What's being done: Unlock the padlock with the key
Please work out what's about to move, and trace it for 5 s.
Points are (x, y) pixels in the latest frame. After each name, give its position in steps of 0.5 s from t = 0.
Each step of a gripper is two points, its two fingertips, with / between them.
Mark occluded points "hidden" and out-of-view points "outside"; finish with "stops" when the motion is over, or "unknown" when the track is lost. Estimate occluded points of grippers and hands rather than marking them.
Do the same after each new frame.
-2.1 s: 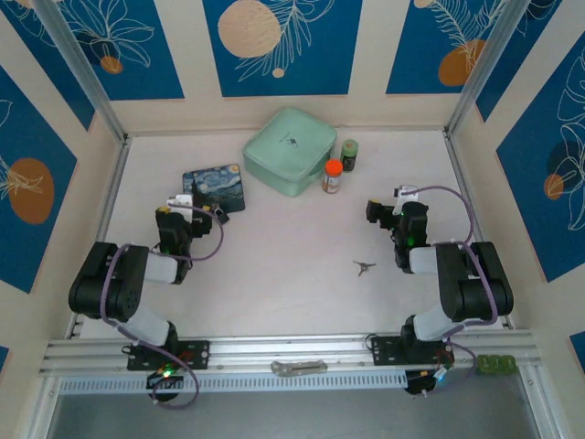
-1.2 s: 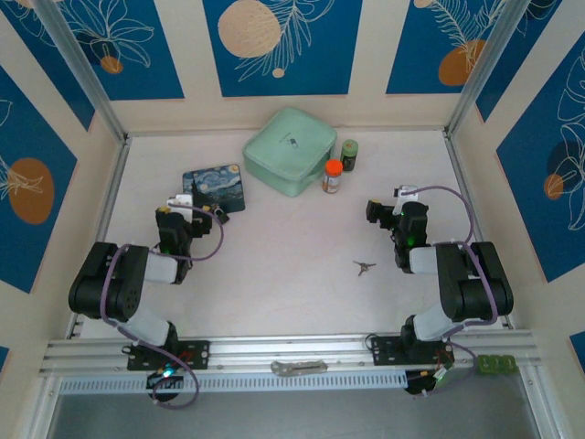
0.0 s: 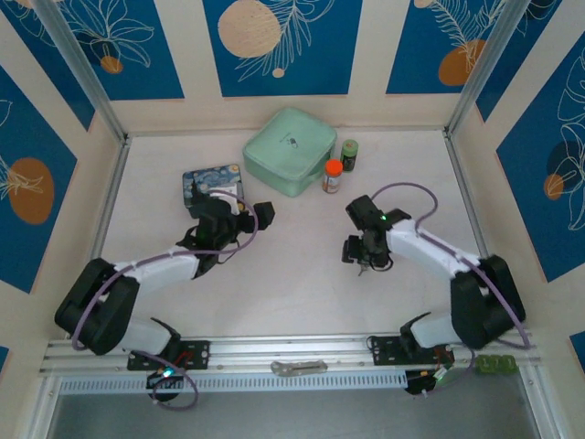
small silver keys on a ring: (364, 267) (364, 267) hidden hidden (357, 269) (354, 267) (333, 254) (308, 243) (308, 237) (308, 232) (309, 231)
robot's left gripper: (242, 206)/(269, 204) (250, 206)/(275, 204) (246, 208)/(271, 205) (243, 208)/(268, 205) (242, 208)/(267, 205) (242, 208)/(267, 204) (256, 211)/(277, 205) (287, 228)/(300, 220) (297, 227)/(305, 221) (306, 217)/(312, 212) (307, 217)/(314, 213)
robot's right gripper: (352, 259)/(371, 261) (355, 263)/(371, 262) (346, 280)/(362, 279) (352, 267)/(367, 266) (355, 266)/(369, 264) (357, 266)/(358, 266) (332, 249)/(332, 249) (310, 241)/(310, 240) (309, 234)/(309, 234) (310, 231)/(310, 231) (312, 229)/(312, 229)

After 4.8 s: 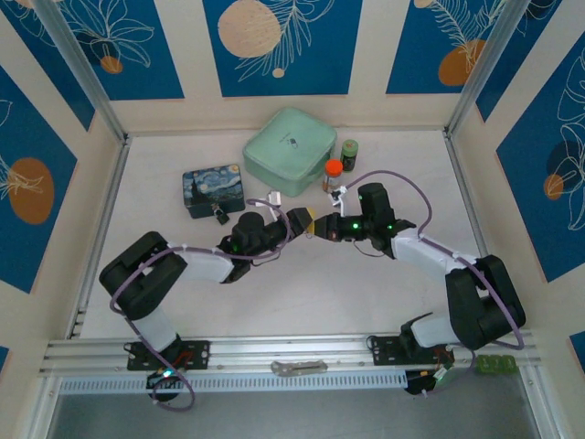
small silver keys on a ring: (309, 231) (310, 231) (309, 230) (303, 232) (297, 234) (294, 236) (294, 236) (305, 224) stops
robot's left gripper: (308, 218)/(314, 213) (308, 216)/(313, 214) (309, 217)/(309, 217) (300, 216)/(300, 216) (297, 219)/(297, 219) (294, 220)/(294, 220) (292, 221)/(292, 221) (285, 214)/(294, 206) (302, 208)/(307, 205) stops
robot's right gripper: (310, 229)/(310, 229) (311, 229)/(311, 229) (312, 229)/(312, 230) (314, 221)/(325, 220) (299, 231)/(307, 229) (297, 231)/(300, 229) (296, 231)/(296, 231) (309, 216)/(310, 216) (308, 223)/(308, 223) (308, 219)/(308, 219) (309, 218)/(311, 218)

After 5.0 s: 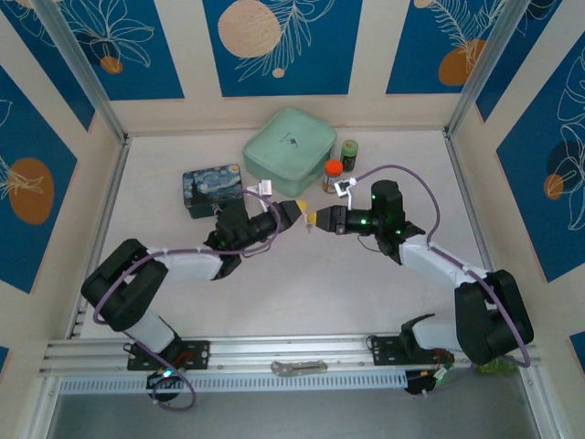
small silver keys on a ring: (307, 222) (308, 224) (308, 224) (309, 223) (313, 224) (314, 226) (314, 227) (313, 227) (297, 234) (282, 241) (289, 241)
Starry Night tin box: (214, 190) (214, 190) (214, 190) (214, 190) (214, 190) (214, 190) (214, 190) (215, 190) (241, 196) (268, 202) (271, 200)
small black padlock: (221, 215) (221, 215) (221, 215) (221, 215) hidden (221, 215) (221, 215) (229, 215) (251, 220) (274, 225) (277, 222)
robot's left gripper: (306, 205)/(306, 205) (305, 205)/(305, 205) (304, 205)/(304, 205) (300, 207)/(304, 201) (222, 211)/(240, 201) (208, 232)/(222, 225) (218, 215)/(227, 211) (230, 211)/(230, 211) (257, 216)/(257, 216) (275, 221)/(276, 220) (277, 217)/(277, 216)
robot's right gripper: (309, 217)/(311, 218) (307, 218)/(308, 218) (307, 219)/(308, 219) (308, 218)/(308, 218) (316, 221)/(316, 221) (316, 222)/(316, 222) (315, 223)/(315, 223) (314, 223)/(314, 223) (294, 237)/(294, 237) (284, 237)/(284, 237) (291, 238)/(291, 238)

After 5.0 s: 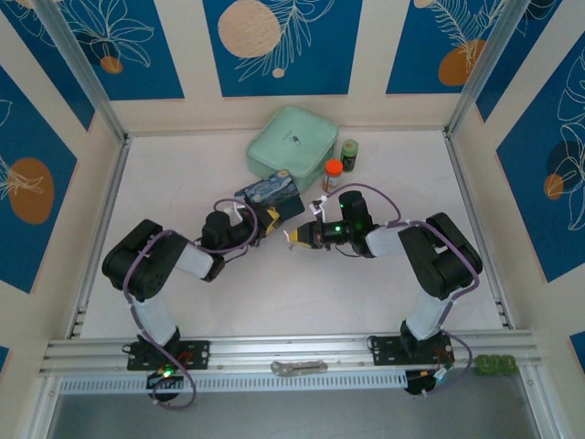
small silver keys on a ring: (289, 241) (288, 239) (287, 238) (287, 236) (288, 233) (287, 230) (284, 227) (282, 227) (286, 231) (288, 234) hidden
Starry Night tin box: (271, 200) (271, 200) (272, 199) (272, 199) (275, 199) (275, 198) (272, 196) (272, 197) (279, 204) stops
robot's right gripper: (291, 238)/(291, 238) (290, 235)/(290, 235) (289, 234)/(289, 234) (289, 231)/(289, 231) (289, 227)/(289, 228) (291, 223)/(291, 223) (284, 221)/(285, 221) (283, 219)/(283, 219) (284, 223)/(288, 226) (285, 226)/(295, 226) (288, 239)/(299, 233)

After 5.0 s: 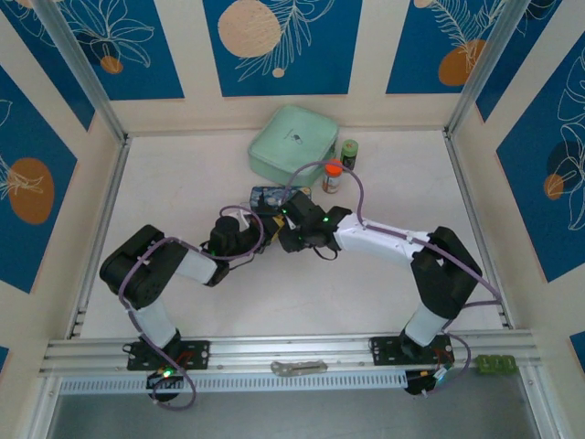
robot's left gripper: (282, 225)/(282, 224) (282, 223)/(283, 222) (282, 223)/(282, 222) (283, 222)/(283, 221) (283, 222)/(283, 222) (283, 230)/(283, 229) (281, 235)/(281, 235) (279, 239)/(279, 238) (280, 236)/(281, 235) stops
robot's right gripper: (288, 240)/(299, 234) (287, 240)/(295, 233) (290, 235)/(291, 235) (284, 238)/(285, 238) (284, 238)/(284, 238) (288, 225)/(296, 227) (284, 242)/(295, 238) (283, 247)/(292, 240) (285, 251)/(293, 244) (285, 251)/(292, 244) (286, 246)/(290, 242)

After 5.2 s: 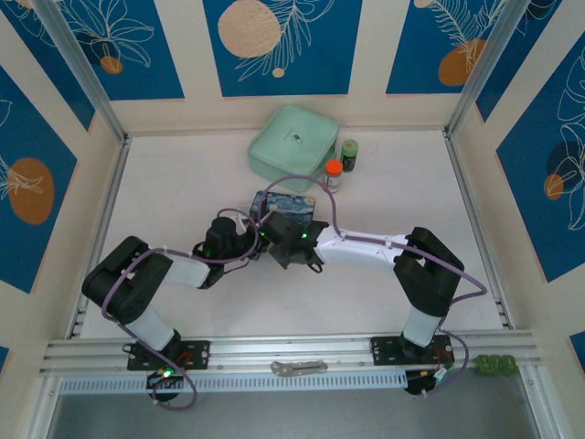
small silver keys on a ring: hidden (283, 245) (284, 240) (289, 242) (286, 254) (282, 265) (283, 265) (283, 265) (286, 264) (293, 259) (300, 255)
Starry Night tin box: (282, 215) (282, 213) (277, 199) (278, 209) (280, 216) (282, 223) (284, 223) (285, 222) (286, 221) stops
small black padlock: hidden (280, 231) (279, 225) (282, 230) (281, 241) (279, 252) (280, 252) (280, 251) (282, 250) (287, 249) (292, 248)
robot's left gripper: (280, 233)/(280, 232) (282, 230)/(282, 230) (281, 222)/(281, 222) (283, 230)/(283, 230) (280, 245)/(281, 245) (269, 249)/(276, 239) (263, 245)/(269, 236) (265, 247)/(275, 242) (274, 251)/(283, 249) (286, 256)/(293, 255) (293, 250)/(293, 250)
robot's right gripper: (288, 243)/(288, 243) (286, 245)/(286, 245) (282, 238)/(282, 238) (286, 234)/(293, 236) (297, 222)/(310, 223) (297, 232)/(312, 230) (282, 244)/(297, 239) (291, 248)/(305, 246) (304, 242)/(318, 241) (306, 244)/(320, 244) (314, 259)/(325, 263)

